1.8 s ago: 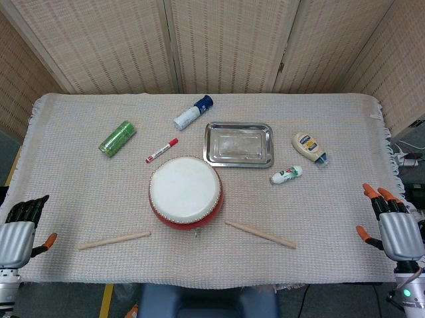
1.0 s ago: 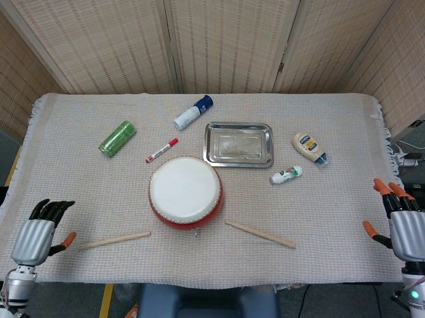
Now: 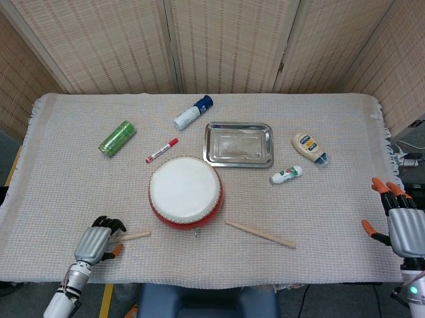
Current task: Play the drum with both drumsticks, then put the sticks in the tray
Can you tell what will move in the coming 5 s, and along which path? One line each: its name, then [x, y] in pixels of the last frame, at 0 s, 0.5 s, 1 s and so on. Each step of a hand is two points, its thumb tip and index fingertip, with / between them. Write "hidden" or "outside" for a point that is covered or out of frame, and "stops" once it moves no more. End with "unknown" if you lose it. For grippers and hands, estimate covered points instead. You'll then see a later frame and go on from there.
wooden drumstick: [114, 240] [114, 240] [114, 242] [110, 230] [101, 219] [95, 212] [94, 213] [93, 217] [90, 221] [87, 225] [87, 227]
left robot hand: [122, 245]/[125, 231] [126, 244]/[127, 232] [126, 243]/[127, 235] [117, 232]/[118, 224] [104, 218]/[109, 211] [93, 207]/[99, 199] [94, 205]/[95, 199] [99, 209]/[95, 204] [101, 215]/[97, 214] [107, 224]/[100, 223] [112, 230]/[104, 229]
right robot hand: [363, 221]/[373, 178] [364, 221]/[375, 178] [364, 222]/[375, 179] [362, 221]/[373, 178] [360, 222]/[371, 178] [358, 220]/[368, 177] [358, 219]/[367, 176] [357, 219]/[367, 176] [355, 219]/[365, 176] stops

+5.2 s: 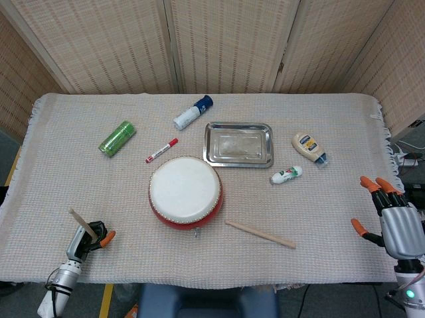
wooden drumstick: [260, 235] [260, 235] [260, 235] [260, 235] [256, 232] [255, 232] [256, 232] [256, 230] [258, 214] [267, 195] [282, 188]
left robot hand: [114, 233]/[105, 231] [107, 228]/[101, 230] [98, 223]/[93, 224] [88, 211]/[84, 216] [87, 214]/[83, 219] [87, 216]/[83, 220] [87, 217]/[83, 221] stops
right robot hand: [353, 220]/[361, 177] [347, 223]/[352, 186] [325, 229]/[323, 204] [268, 237]/[264, 220] [247, 229]/[242, 222] [243, 231]/[238, 221] [240, 231]/[235, 221] [242, 232]/[238, 226] [248, 219]/[244, 213] [267, 196]/[262, 188] [284, 185]/[273, 182]

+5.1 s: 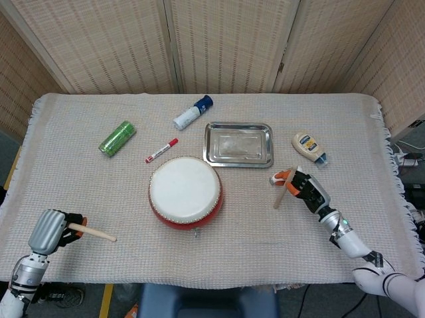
wooden drumstick: [82, 229] [82, 230] [83, 231] [82, 232] [81, 232] [80, 231] [81, 229] [90, 215] [116, 191] [135, 183] [143, 183]
wooden drumstick: [286, 187] [287, 186] [296, 191] [295, 193] [290, 195] [280, 193] [276, 193] [267, 185] [239, 163] [227, 158] [223, 158]
left robot hand: [85, 219]/[81, 222] [85, 220]/[81, 223] [86, 221]/[82, 224] [86, 222]/[82, 225] [85, 222]/[81, 226] [84, 221]/[80, 224] [85, 219]/[81, 222] [92, 205]/[89, 208] [114, 182]/[112, 184] [131, 176]/[129, 176] [138, 175]/[136, 176]
right robot hand: [288, 184]/[276, 182] [283, 190]/[272, 192] [283, 195]/[275, 199] [276, 201]/[271, 207] [268, 203]/[272, 210] [262, 198]/[272, 205] [263, 197]/[270, 203] [258, 193]/[263, 192] [233, 171]/[237, 169] [219, 167]/[223, 164] [217, 167]/[220, 164]

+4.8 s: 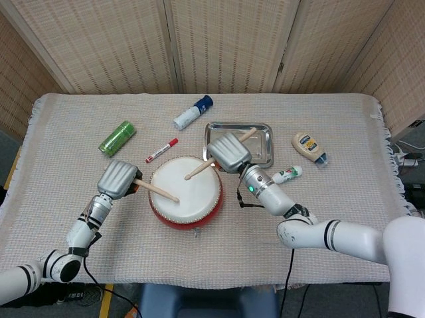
wooden drumstick: [145, 185] [139, 179] [143, 185] [142, 181] [139, 178] [145, 185] [139, 179] [149, 187] [146, 184] [142, 179] [147, 184]
wooden drumstick: [221, 154] [226, 164] [220, 160] [224, 166] [226, 165] [218, 158] [226, 165] [221, 158] [220, 161] [228, 165] [223, 160]
left robot hand: [141, 178]/[139, 179] [134, 170]/[132, 172] [140, 177]/[138, 178] [137, 173]/[135, 174] [133, 170]/[131, 172] [141, 178]/[139, 180] [134, 170]/[132, 172] [145, 180]/[142, 181] [142, 176]/[140, 178] [137, 170]/[135, 172] [143, 176]/[141, 177]
right robot hand: [215, 164]/[218, 160] [220, 171]/[223, 169] [214, 169]/[218, 166] [216, 173]/[220, 171] [219, 172]/[222, 170] [213, 166]/[216, 164] [219, 173]/[222, 170] [216, 167]/[219, 164] [215, 170]/[218, 167] [221, 172]/[225, 170] [218, 169]/[222, 166]

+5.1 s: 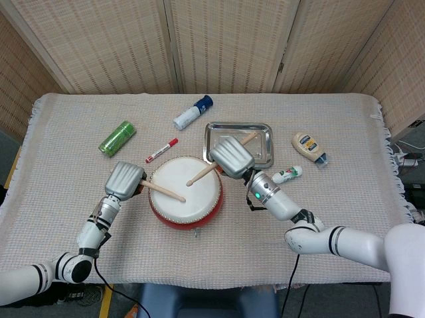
wooden drumstick: [148, 185] [133, 174] [123, 182] [112, 184] [107, 184] [106, 185] [112, 185] [129, 184] [144, 183] [153, 183] [159, 182]
wooden drumstick: [222, 159] [226, 167] [247, 144] [260, 140] [254, 146] [248, 154] stops
left robot hand: [145, 178]/[143, 178] [127, 164]/[124, 166] [117, 172]/[114, 174] [107, 174]/[104, 176] [101, 174]/[98, 176] [99, 175]/[96, 177] [105, 175]/[103, 177] [123, 174]/[121, 176] [138, 174]/[136, 175] [148, 176]/[147, 176] [154, 177]/[153, 175]
right robot hand: [217, 168]/[220, 165] [220, 174]/[224, 172] [240, 152]/[243, 149] [252, 145]/[255, 142] [247, 152]/[247, 141] [242, 158]/[238, 135] [238, 151]/[234, 126] [232, 164]/[222, 136] [218, 191]/[204, 162] [200, 202]/[186, 173] [185, 202]/[174, 177]

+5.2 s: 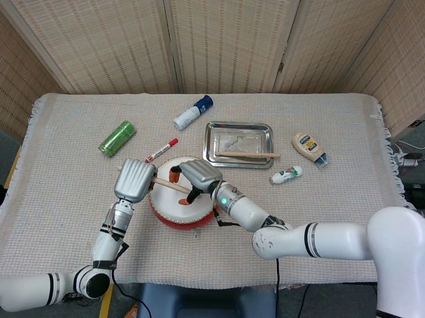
wooden drumstick: [161, 182] [165, 183] [166, 186] [167, 185] [167, 184] [167, 184] [168, 184] [173, 181] [183, 175] [210, 159] [231, 146]
left robot hand: [156, 177]/[155, 175] [159, 178]/[158, 176] [159, 180]/[159, 178] [160, 180]/[159, 178] [161, 179]/[159, 170] [160, 178]/[159, 159] [155, 179]/[158, 149] [148, 179]/[153, 142] [139, 178]/[148, 140] [131, 174]/[135, 136] [124, 174]/[126, 136]
right robot hand: [180, 202]/[171, 180] [175, 203]/[172, 189] [173, 201]/[175, 187] [171, 193]/[175, 185] [173, 190]/[176, 183] [176, 189]/[178, 182] [179, 188]/[181, 180] [184, 185]/[187, 178] [196, 180]/[199, 173] [217, 168]/[222, 162] [240, 157]/[244, 150]

